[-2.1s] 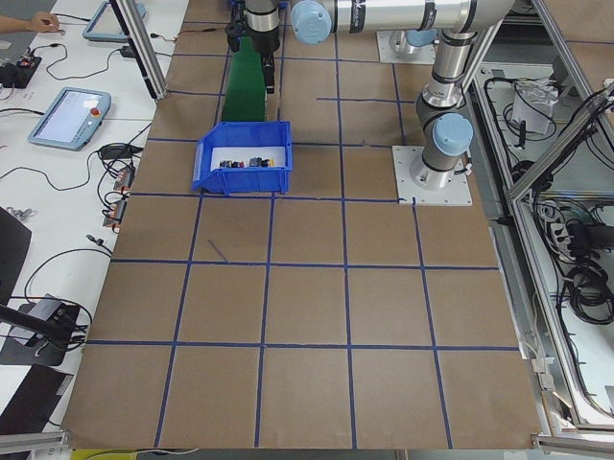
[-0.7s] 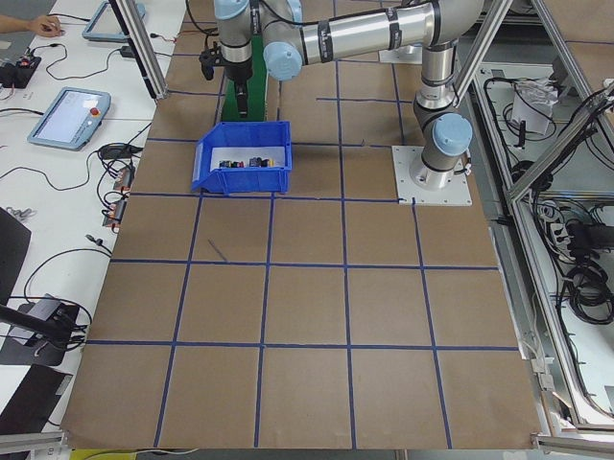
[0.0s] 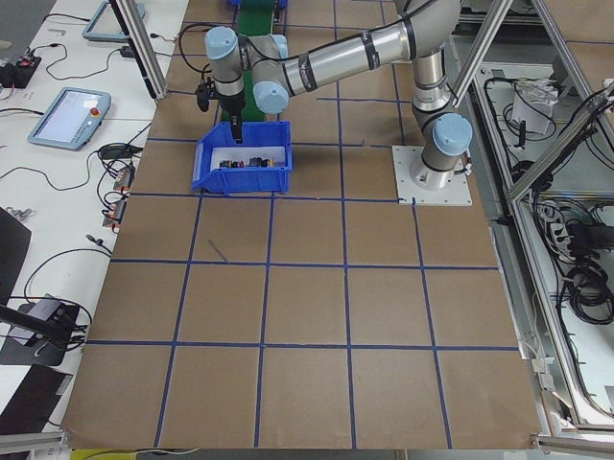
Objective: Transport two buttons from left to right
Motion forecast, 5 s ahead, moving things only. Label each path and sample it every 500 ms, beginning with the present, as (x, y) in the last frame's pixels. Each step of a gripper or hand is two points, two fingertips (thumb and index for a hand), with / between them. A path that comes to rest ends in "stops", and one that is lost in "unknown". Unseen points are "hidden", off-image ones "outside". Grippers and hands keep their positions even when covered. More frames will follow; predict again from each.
yellow push button: (261, 163) (261, 163) (261, 163) (261, 163) (260, 163) (258, 162) (256, 162) (250, 136) (243, 111) (239, 90) (248, 96)
human hand: outside outside (11, 16)/(15, 22) (42, 17)/(48, 23) (59, 18)/(68, 24) (59, 19)/(67, 25) (59, 19)/(66, 27) outside outside outside outside
robot's left gripper: (241, 143)/(240, 125) (254, 152)/(253, 137) (263, 160)/(262, 146) (265, 163)/(264, 150) (266, 169)/(266, 155) (264, 170)/(264, 161) (259, 169)/(259, 161) (250, 139)/(249, 131) (237, 105)/(236, 97) (242, 95)/(240, 88) (249, 95)/(247, 88)

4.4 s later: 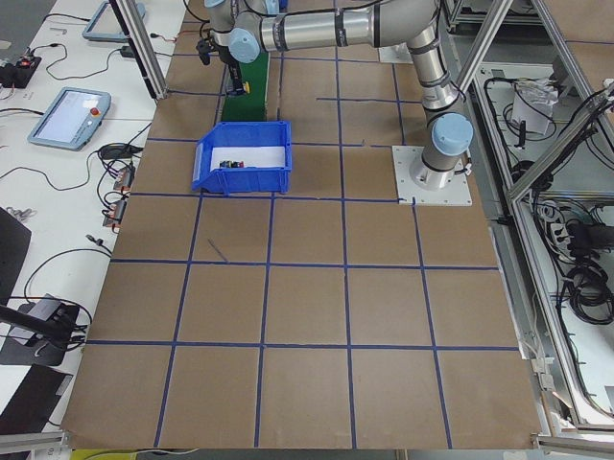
yellow push button: (238, 89) (247, 95) (255, 102) (255, 99) (255, 98) hidden hidden hidden hidden hidden hidden
red push button: (231, 165) (231, 165) (231, 165) (231, 165) (231, 165) (231, 165) (231, 165) (231, 165) (231, 164) (230, 163) (229, 148)
robot's left gripper: (240, 96)/(239, 88) (248, 94)/(247, 88) (248, 97)/(246, 89) (239, 100)/(236, 87) (222, 136)/(221, 116) (219, 156)/(220, 137) (223, 164)/(225, 147) (228, 170)/(229, 154) (228, 172)/(229, 158) (226, 169)/(227, 159) (223, 157)/(224, 149)
robot's right gripper: outside outside outside outside outside outside outside outside outside (279, 6)/outside (268, 15)/(269, 2)

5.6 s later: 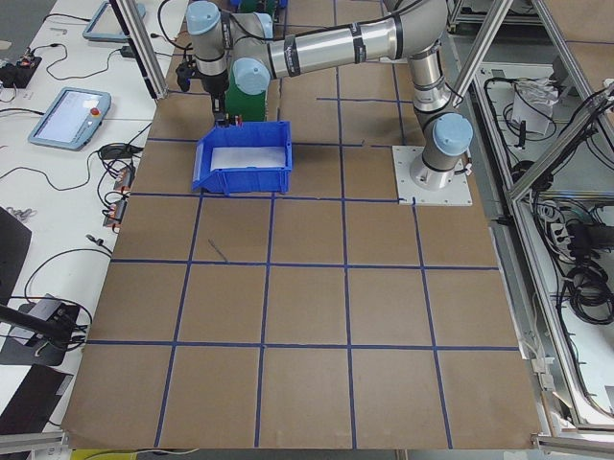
red push button: (228, 121) (230, 106) (233, 101) (236, 103) (239, 106) (240, 104) (240, 101) (241, 99) (241, 97) stops
robot's left gripper: (223, 126)/(223, 119) (225, 106)/(224, 100) (229, 104)/(227, 97) (232, 106)/(231, 100) (235, 107)/(234, 101) (235, 107)/(231, 92) (227, 112)/(224, 95) (222, 111)/(223, 91) (233, 91)/(235, 71) (239, 81)/(242, 61) (246, 83)/(248, 63)
robot's right gripper: (261, 30)/(264, 18) (254, 43)/(257, 29) (246, 62)/(250, 47) (242, 73)/(245, 58) (243, 77)/(246, 62) (249, 79)/(250, 64) (251, 79)/(252, 68) (247, 65)/(248, 58) (244, 17)/(244, 10) outside outside

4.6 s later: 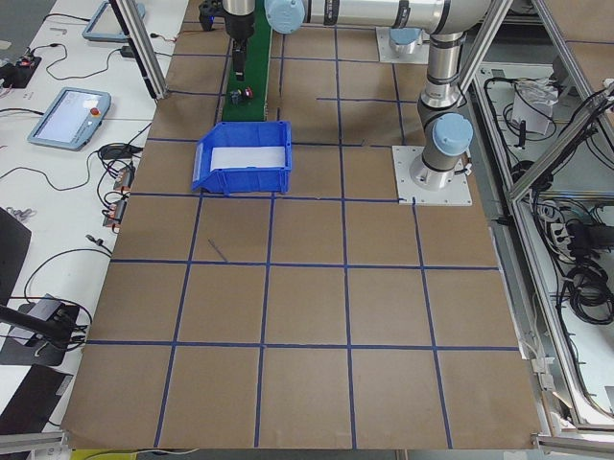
red push button: (241, 94) (241, 92) (242, 90) (242, 87) (242, 85) (243, 82) (243, 80) (244, 78) (245, 76) stops
robot's left gripper: (240, 81)/(243, 62) (246, 83)/(249, 63) (247, 81)/(250, 62) (248, 80)/(251, 61) (257, 78)/(260, 59) (259, 80)/(261, 62) stops

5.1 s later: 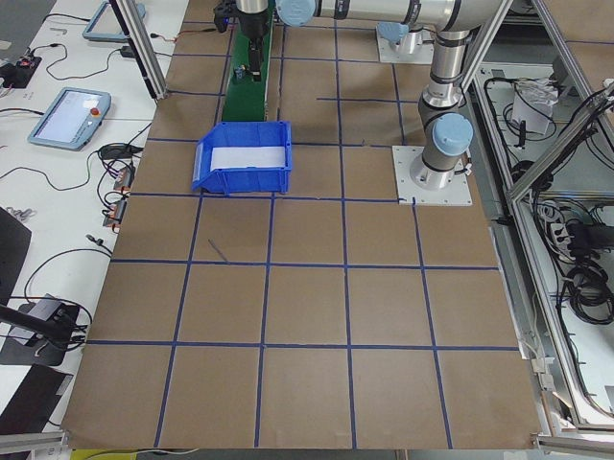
red push button: (245, 71) (245, 69) (246, 66) (246, 64) (246, 63) (247, 61) (247, 58) (247, 56) (248, 54) stops
robot's right gripper: outside outside outside outside outside (234, 24)/(231, 12) (234, 46)/(233, 34) (238, 54)/(236, 42) (244, 59)/(242, 47) (244, 59)/(243, 50) (241, 51)/(240, 46)

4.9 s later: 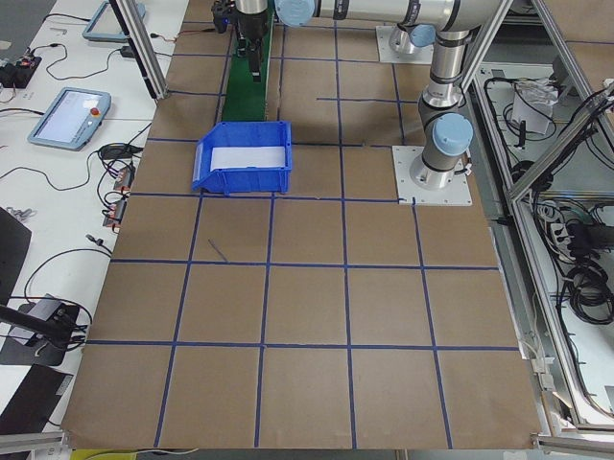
robot's right gripper: (243, 56)/(242, 51) (235, 27)/(234, 23) outside outside outside outside outside outside outside outside outside

